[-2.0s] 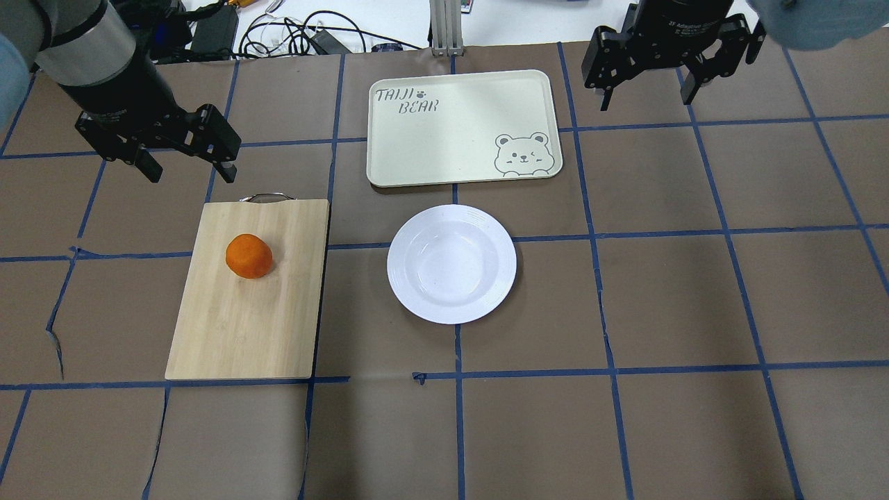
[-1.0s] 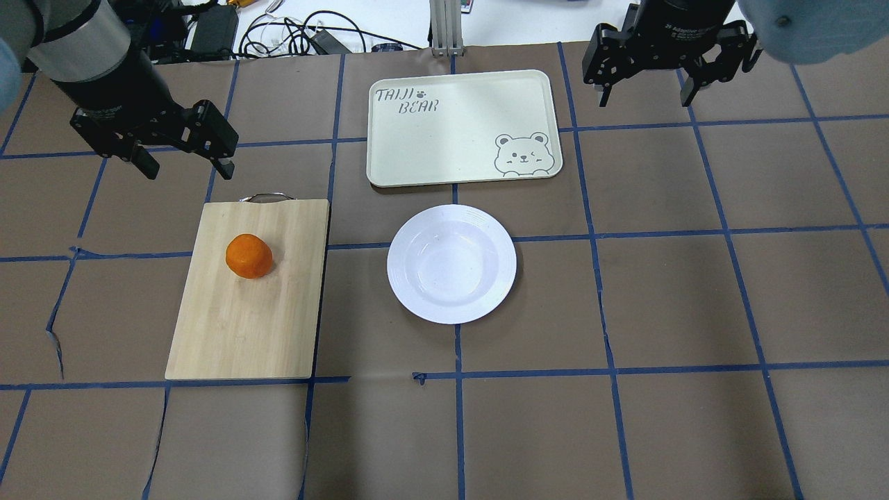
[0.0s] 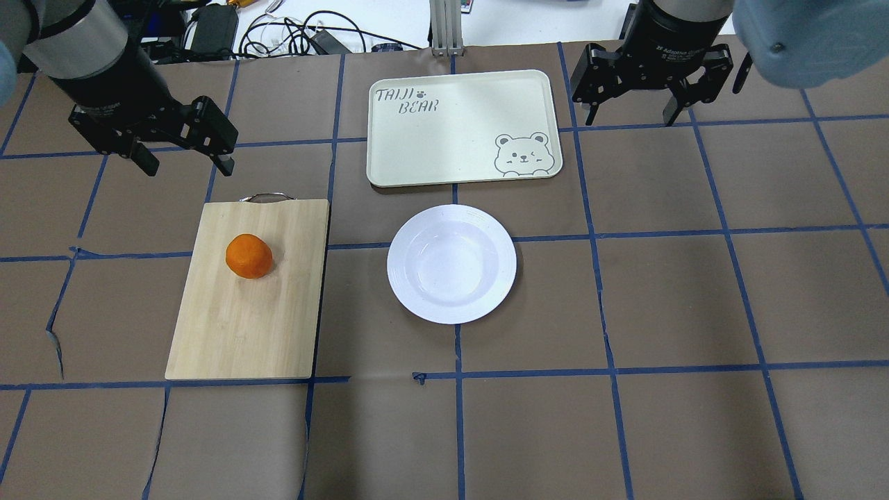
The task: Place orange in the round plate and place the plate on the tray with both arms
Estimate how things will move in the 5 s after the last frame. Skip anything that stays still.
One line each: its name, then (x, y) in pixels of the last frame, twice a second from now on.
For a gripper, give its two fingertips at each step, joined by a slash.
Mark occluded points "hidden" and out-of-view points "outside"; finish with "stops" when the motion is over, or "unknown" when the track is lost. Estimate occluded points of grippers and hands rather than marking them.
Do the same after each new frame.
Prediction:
robot's left gripper: (158, 170)/(227, 170) (154, 170)/(223, 169) (164, 186)/(227, 182) (171, 211)/(227, 203) (198, 241)/(249, 234) (209, 251)/(258, 243) (215, 248)/(263, 238) (220, 248)/(268, 237) (220, 251)/(268, 240) (226, 264)/(272, 254) (239, 255)/(275, 246)
robot's right gripper: (590, 119)/(663, 121) (590, 120)/(662, 120) (591, 121)/(664, 121) (592, 126)/(664, 126) (592, 127)/(664, 127) (592, 128)/(664, 128) (593, 131)/(665, 131) (593, 137)/(664, 137) stops

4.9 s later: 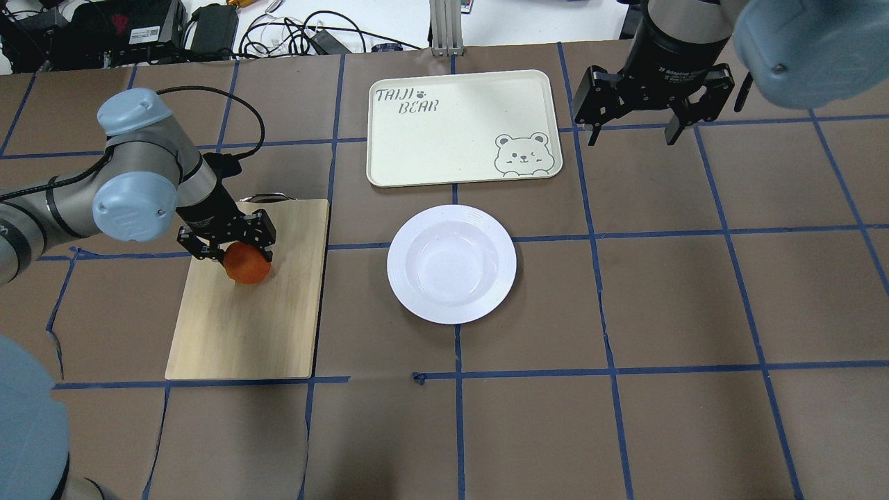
orange: (246, 261) (272, 241) (379, 218) (425, 236) (436, 243) (447, 250) stops
robot's left gripper: (235, 262)/(271, 254) (282, 221)/(318, 209) (373, 228)/(409, 211) (418, 254)/(454, 235) (428, 254)/(463, 233) (395, 219)/(443, 197) (289, 169)/(343, 154) (196, 157)/(260, 141) (162, 157)/(231, 137) (146, 150)/(218, 130) (146, 146)/(219, 134)
robot's right gripper: (593, 139)/(665, 139) (593, 140)/(665, 139) (593, 141)/(665, 141) (599, 144)/(671, 142) (600, 145)/(673, 143) (597, 148)/(669, 146) (581, 132)/(648, 133) (525, 175)/(578, 183) (502, 222)/(548, 231) (487, 242)/(530, 253) (477, 250)/(519, 262)

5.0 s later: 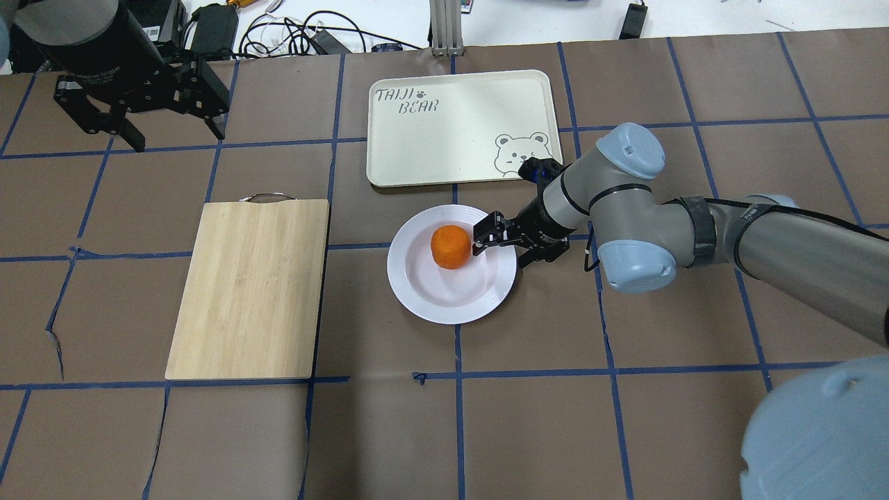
orange: (451, 247) (451, 247) (451, 247) (449, 246) (447, 245) (447, 203) (449, 154) (439, 132) (429, 110) (462, 112) (467, 121)
white round plate: (451, 264) (451, 264) (451, 264) (449, 264) (446, 262) (449, 218) (450, 169) (450, 145) (450, 121) stops
robot's right gripper: (477, 250)/(519, 262) (477, 254)/(514, 266) (478, 255)/(510, 265) (472, 261)/(498, 269) (482, 261)/(487, 262) (488, 221)/(491, 222) (485, 149)/(488, 150) (480, 117)/(483, 118) (486, 126)/(494, 130) (515, 93)/(558, 103) (564, 84)/(625, 81)

